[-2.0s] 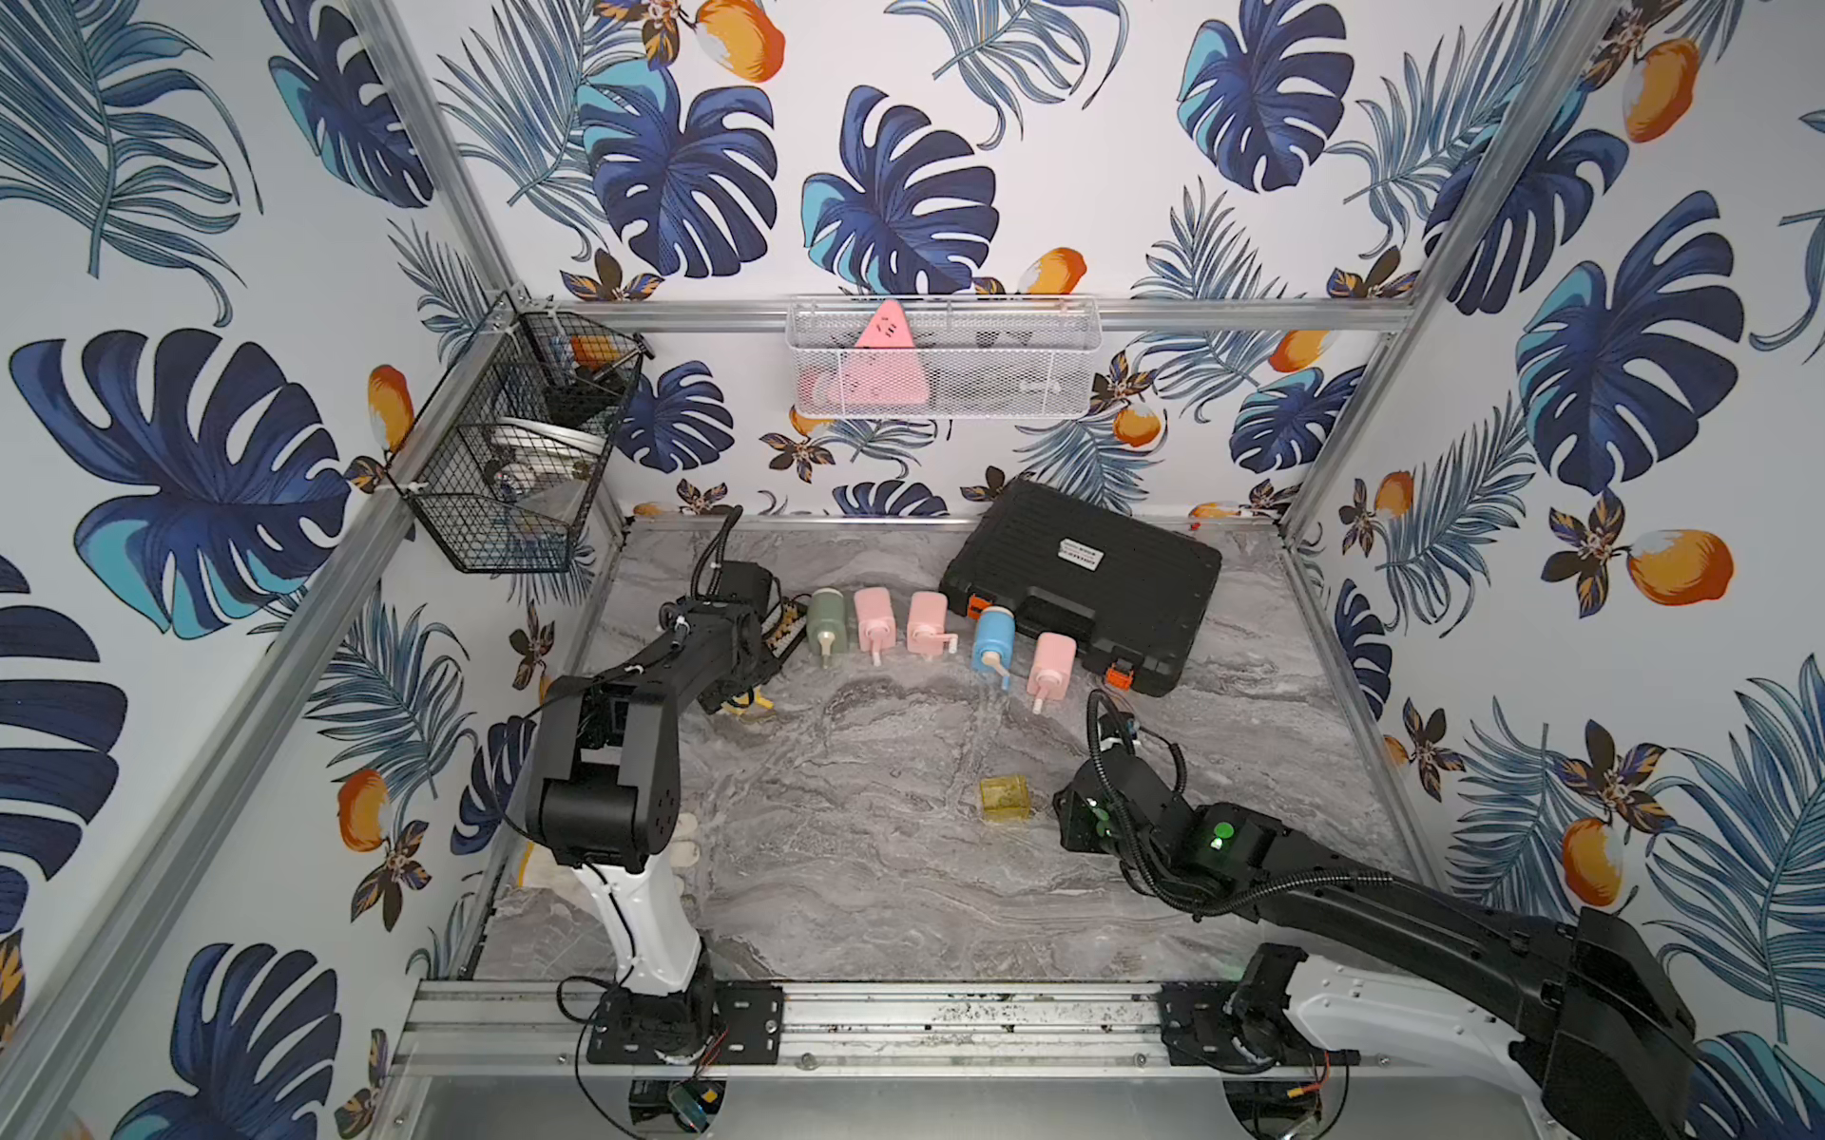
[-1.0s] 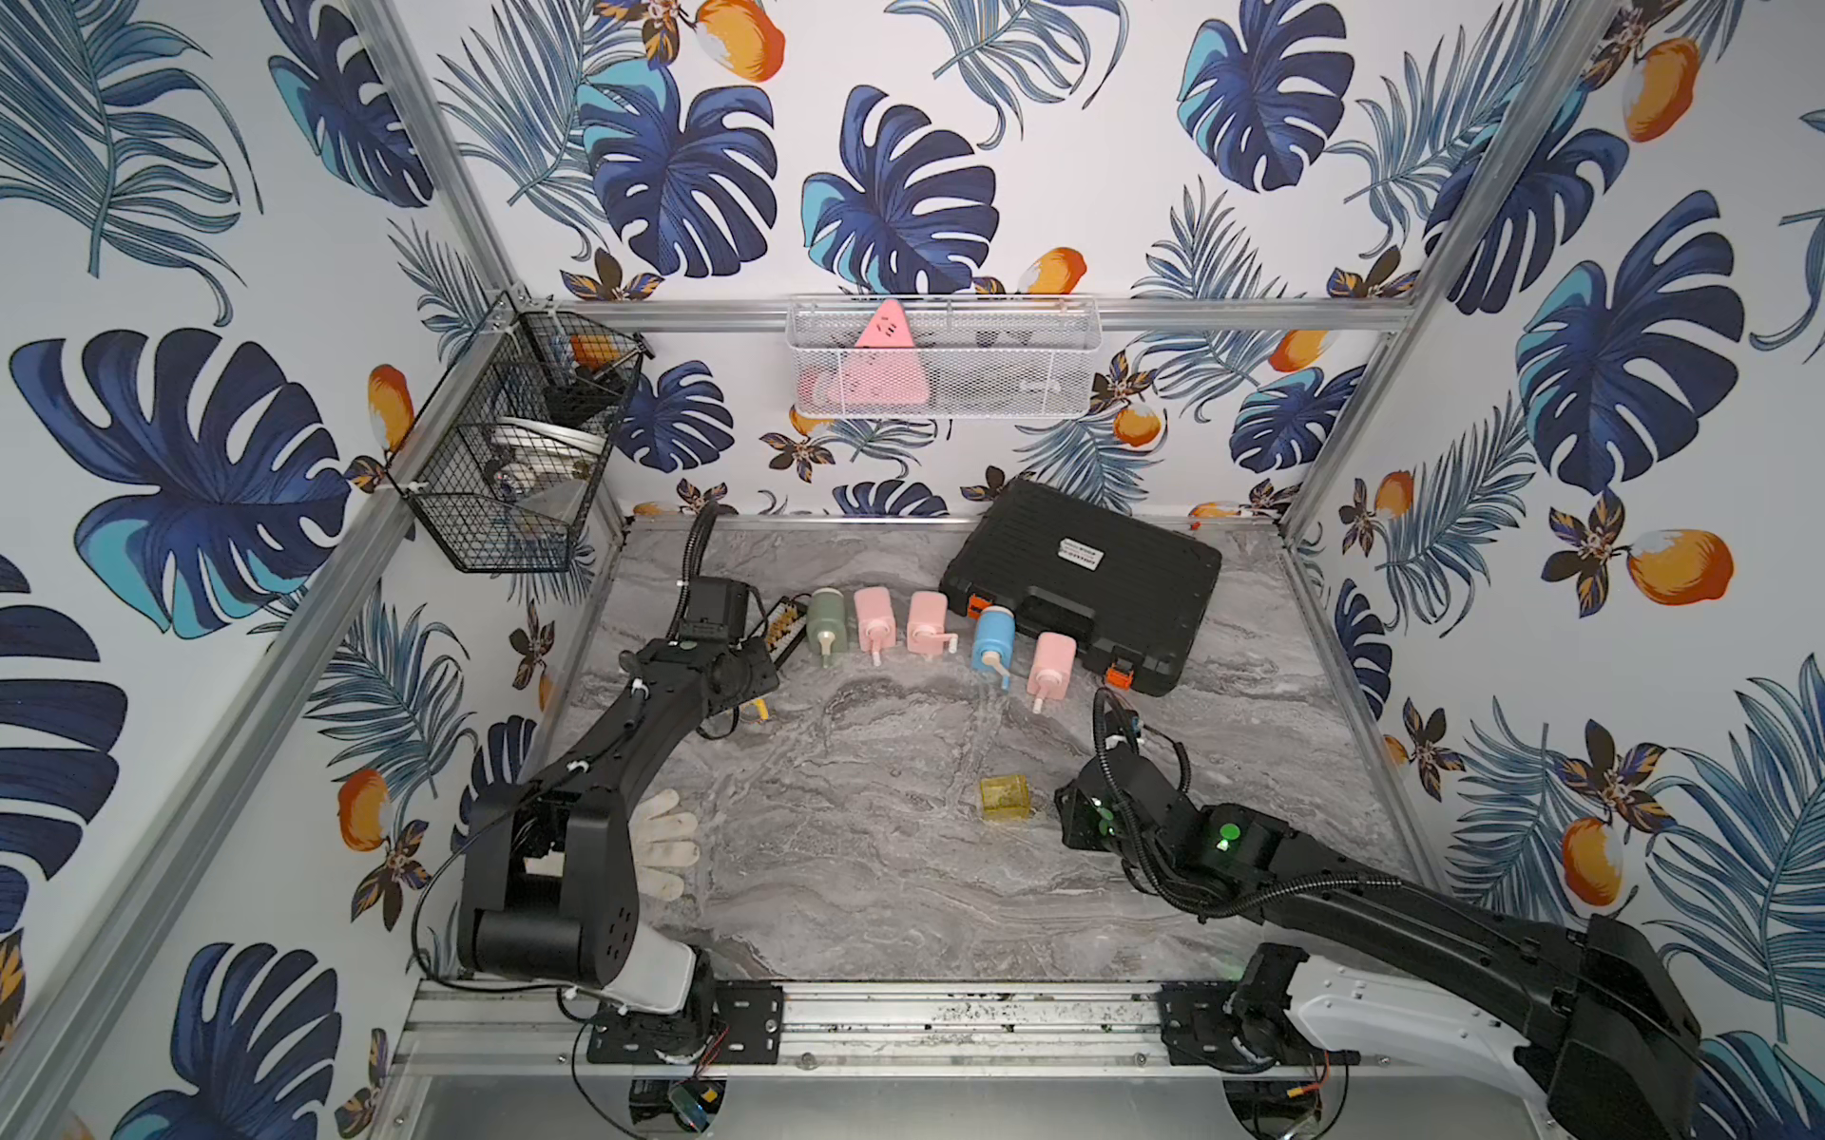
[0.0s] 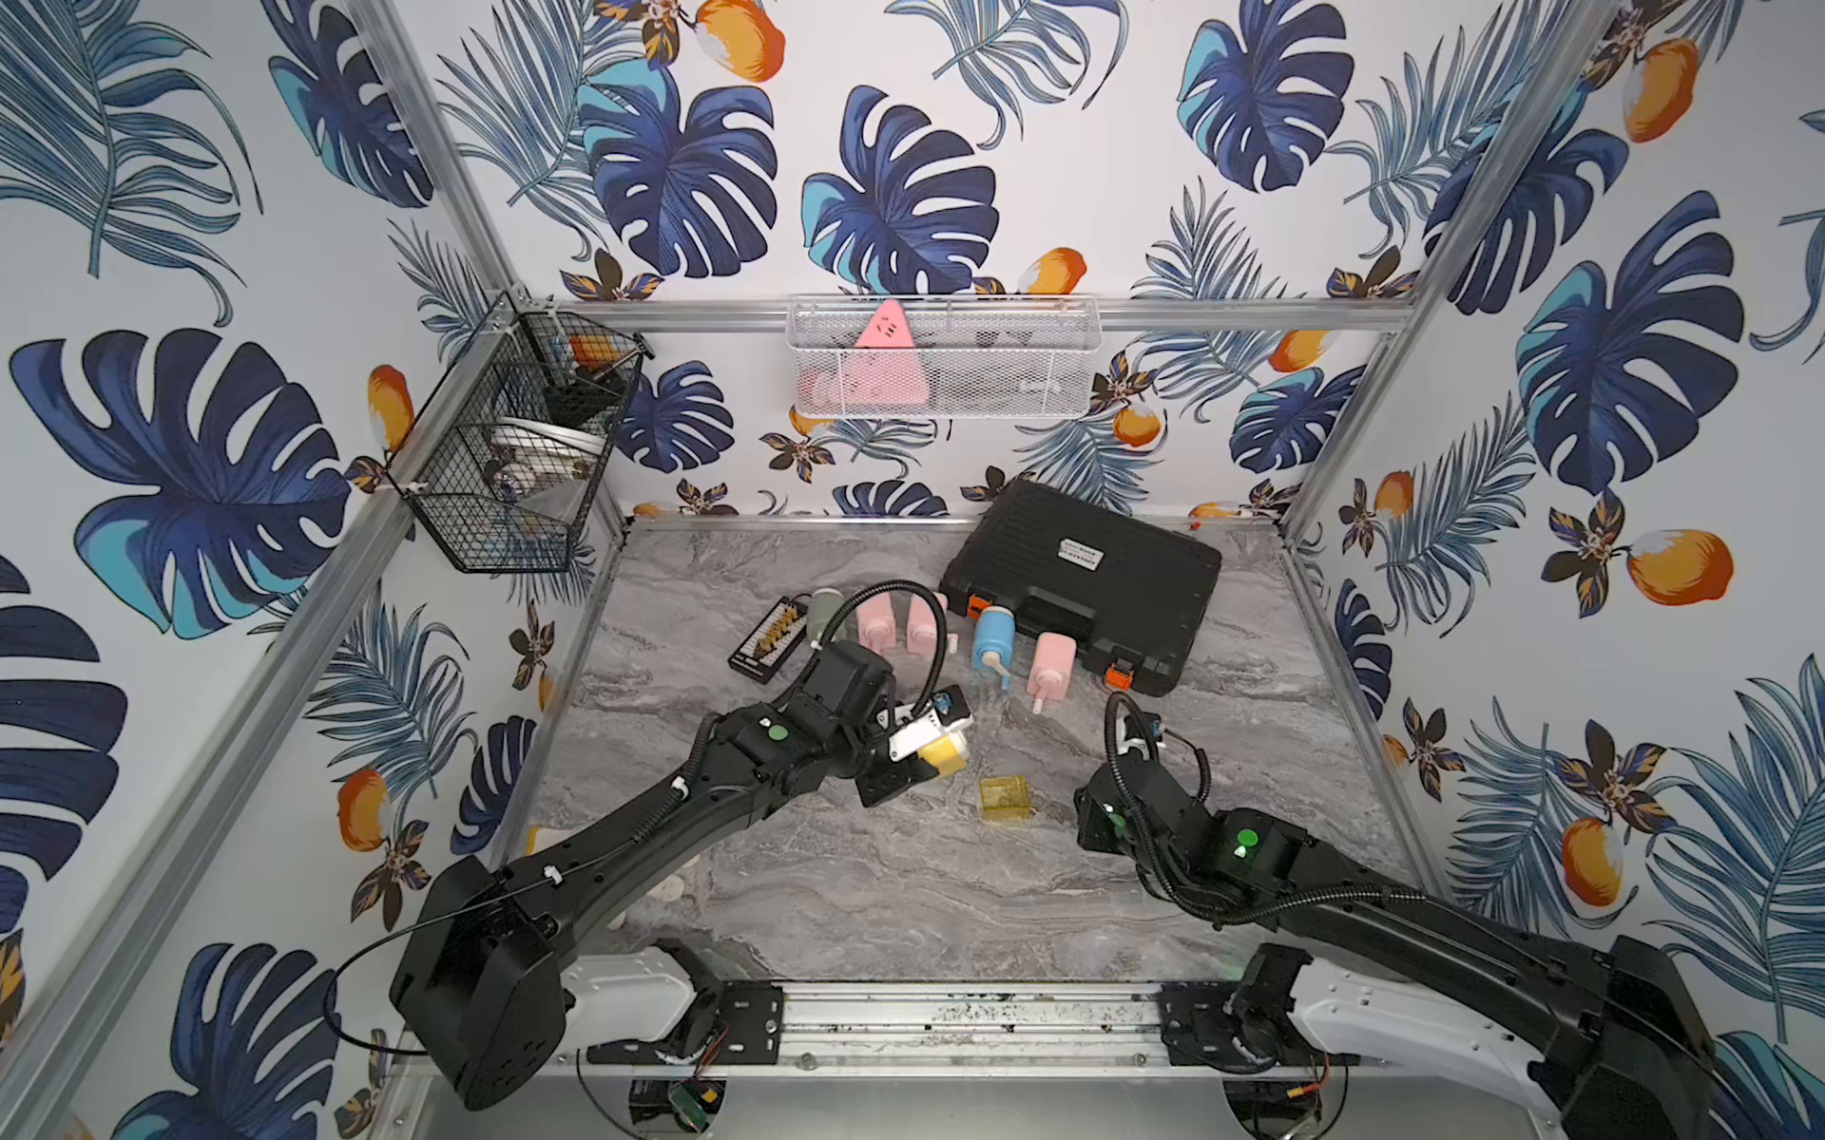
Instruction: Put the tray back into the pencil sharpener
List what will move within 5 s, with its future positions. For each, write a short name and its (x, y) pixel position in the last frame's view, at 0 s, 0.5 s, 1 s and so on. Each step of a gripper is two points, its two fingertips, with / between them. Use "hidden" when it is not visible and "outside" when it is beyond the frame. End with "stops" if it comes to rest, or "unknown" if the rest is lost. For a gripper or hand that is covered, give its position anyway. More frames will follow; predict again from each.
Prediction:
yellow pencil sharpener: (935, 747) (970, 813) stops
left gripper: (944, 764)/(927, 730) (972, 833)/(972, 793) stops
right gripper: (1084, 826)/(1078, 792) (1086, 837)/(1082, 808) (1082, 831)/(1077, 809) (1062, 819)/(1057, 799) (1041, 807)/(1037, 789) (1022, 802)/(1020, 785) stops

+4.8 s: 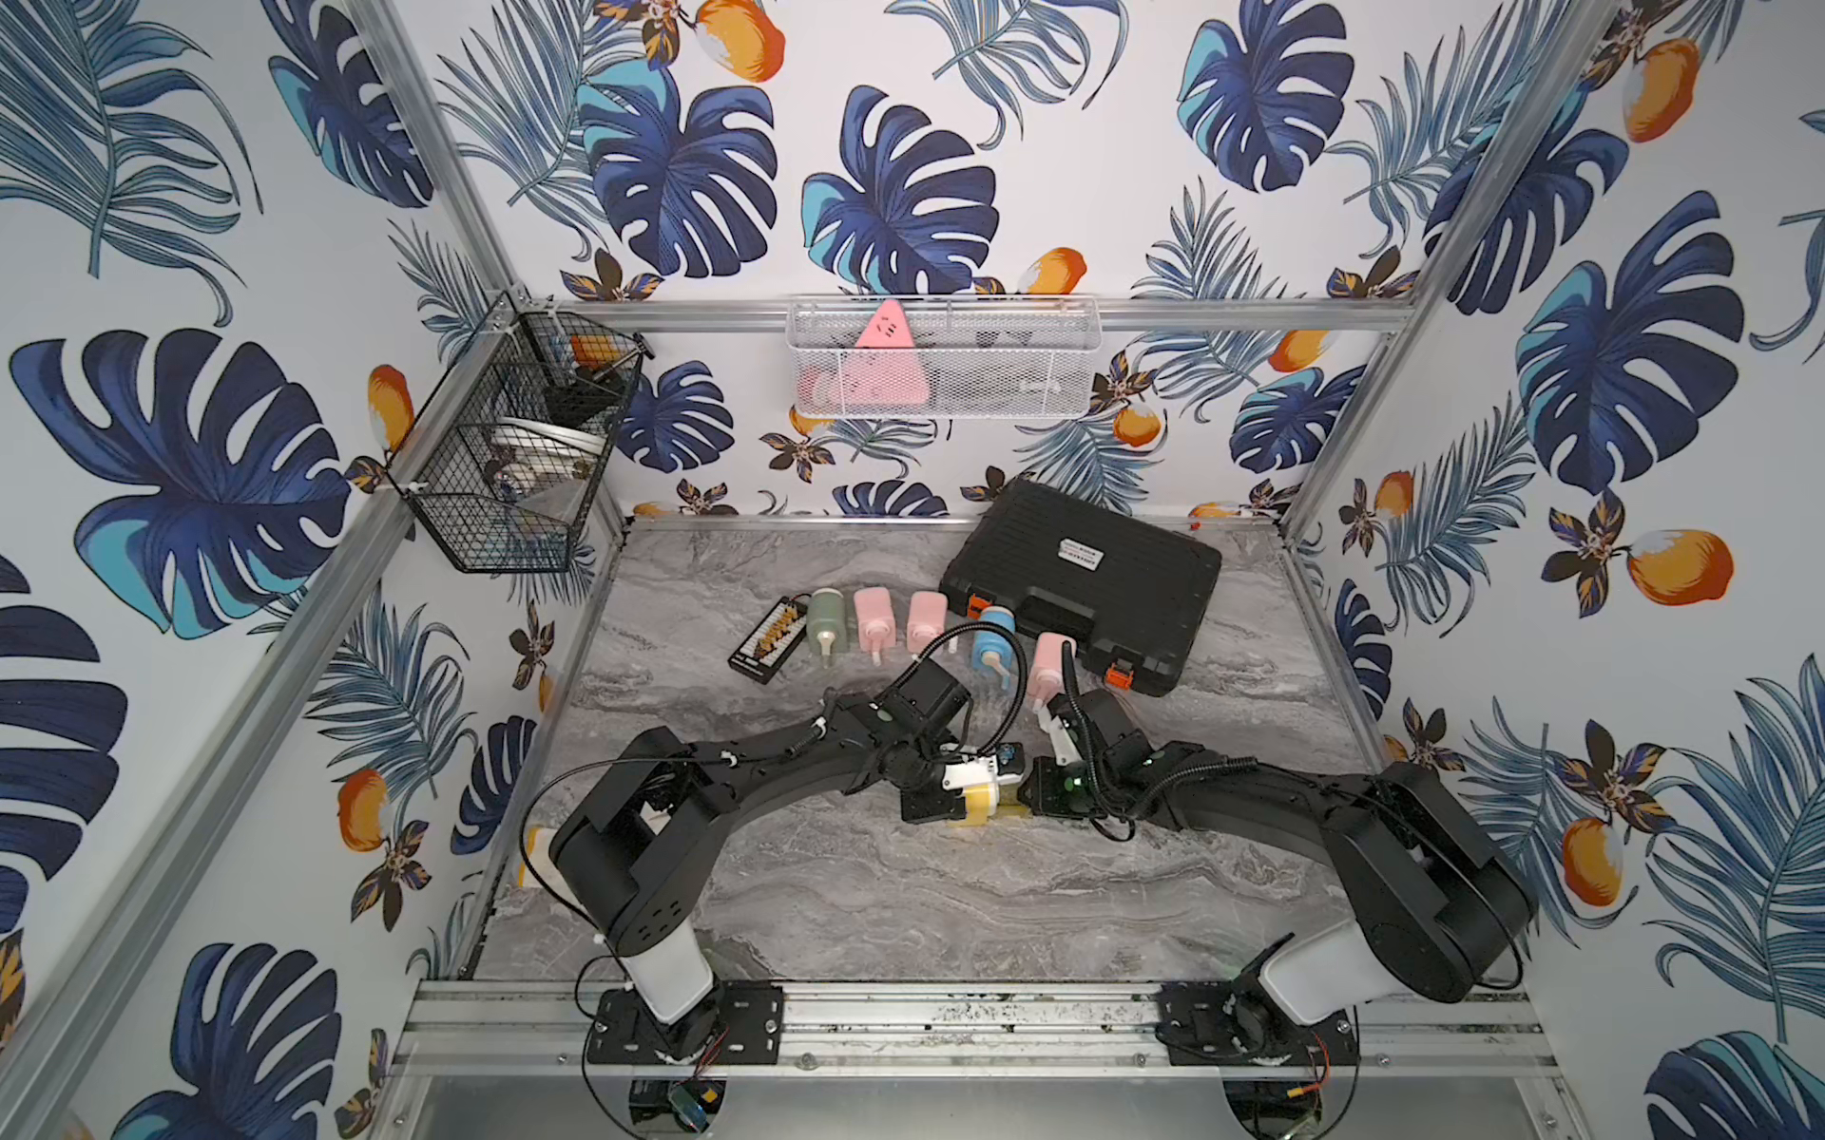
yellow pencil sharpener: (964, 804) (966, 804) (967, 804) (967, 804) (967, 804) (967, 804) (967, 804) (967, 804) (961, 761) (864, 673) (823, 696)
translucent yellow tray: (1007, 801) (1009, 801) (1008, 801) (1007, 802) (1007, 804) (997, 802) (989, 801) (987, 801) (972, 761) (873, 673) hidden
left gripper: (967, 821)/(964, 784) (969, 821)/(966, 784) (969, 821)/(967, 784) (969, 821)/(967, 784) (969, 821)/(967, 784) (969, 821)/(967, 784) (969, 821)/(967, 784) (969, 821)/(967, 784) (964, 781)/(950, 744) (878, 693)/(850, 664) (848, 696)/(805, 694)
right gripper: (1021, 807)/(1021, 787) (1021, 805)/(1021, 785) (1014, 804)/(1014, 787) (1018, 801)/(1018, 787) (1033, 804)/(1033, 788) (1013, 805)/(1013, 789) (1002, 802)/(1002, 788) (1001, 801)/(1001, 787) (1078, 775)/(1072, 755) stops

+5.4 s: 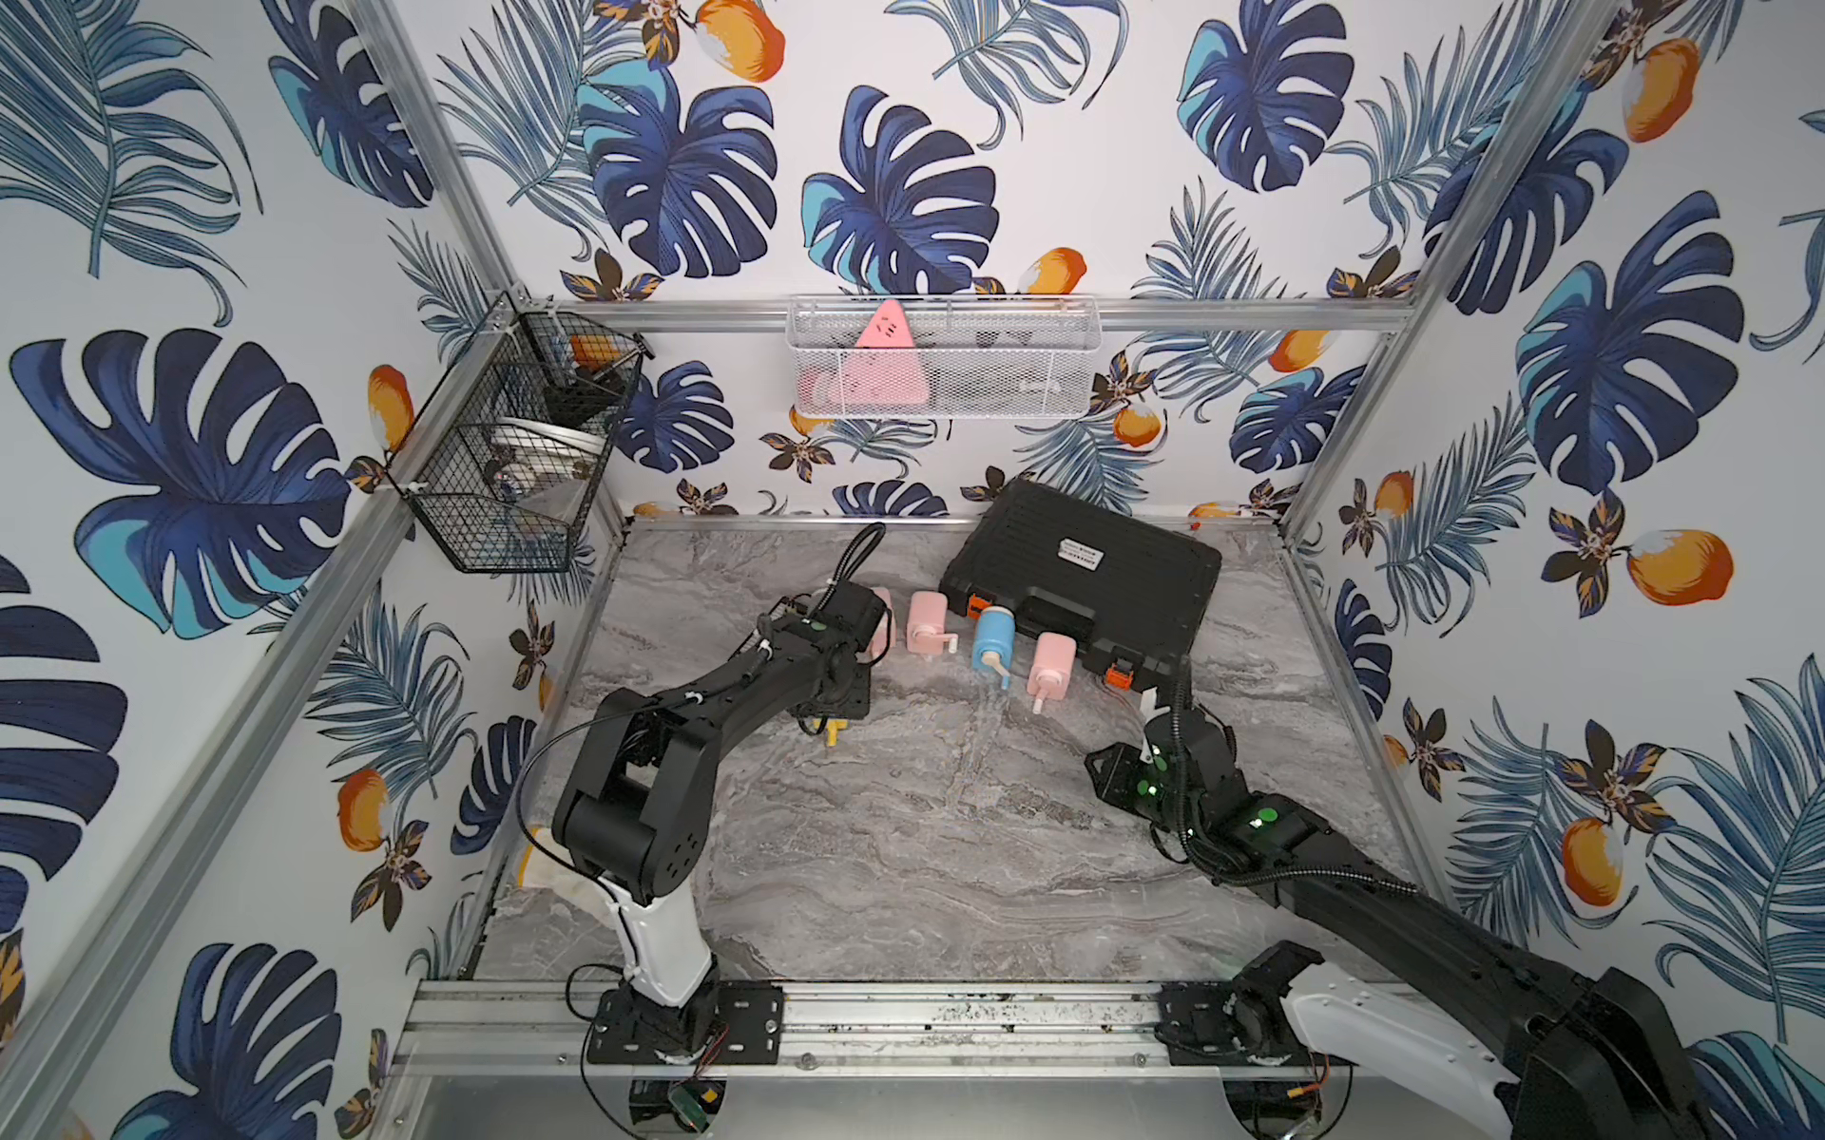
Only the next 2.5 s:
left gripper: (853, 698)/(810, 698) (860, 696)/(806, 696) (833, 679)/(778, 676) (783, 669)/(729, 662) (781, 692)/(721, 686) (790, 695)/(730, 690)
right gripper: (1092, 775)/(1086, 755) (1097, 772)/(1092, 752) (1139, 754)/(1144, 730) (1187, 723)/(1211, 697) (1171, 714)/(1199, 691) (1169, 715)/(1198, 693)

